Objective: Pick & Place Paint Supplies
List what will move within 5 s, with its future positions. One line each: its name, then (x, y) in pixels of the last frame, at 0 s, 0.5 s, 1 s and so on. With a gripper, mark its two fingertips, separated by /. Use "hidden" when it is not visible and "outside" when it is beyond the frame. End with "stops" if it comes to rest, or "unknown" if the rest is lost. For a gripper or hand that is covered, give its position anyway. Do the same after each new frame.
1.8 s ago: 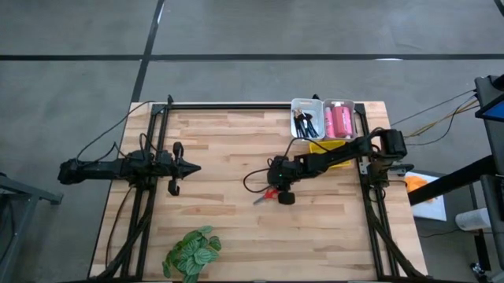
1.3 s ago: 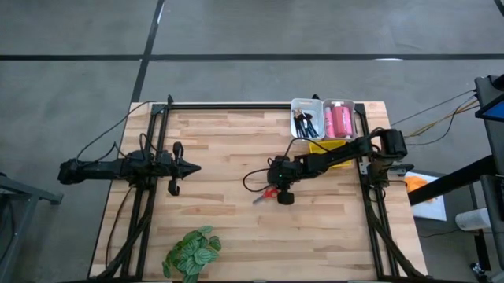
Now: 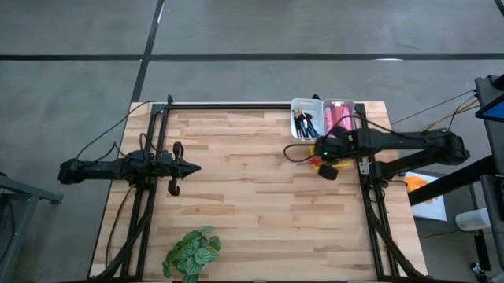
red-handled scissors: (315, 163) (327, 154) stops
robot's right gripper: (321, 155)/(321, 155) (339, 149)/(339, 149) (343, 149)/(343, 149) (341, 152)/(341, 152) (339, 154)/(340, 153) (338, 154)/(341, 152) (325, 142)/(328, 139) (302, 135)/(304, 132) (302, 144)/(302, 140) (316, 149)/(316, 144) (328, 150)/(328, 146)

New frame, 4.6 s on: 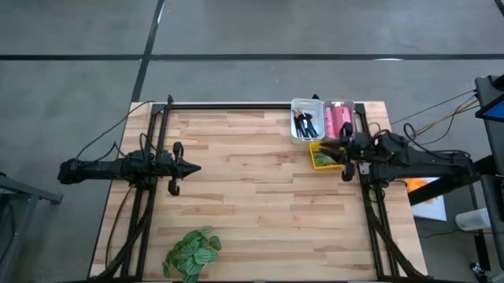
robot's right gripper: (319, 149)/(319, 145) (330, 151)/(329, 147) (324, 156)/(324, 153) (319, 163)/(318, 159) stops

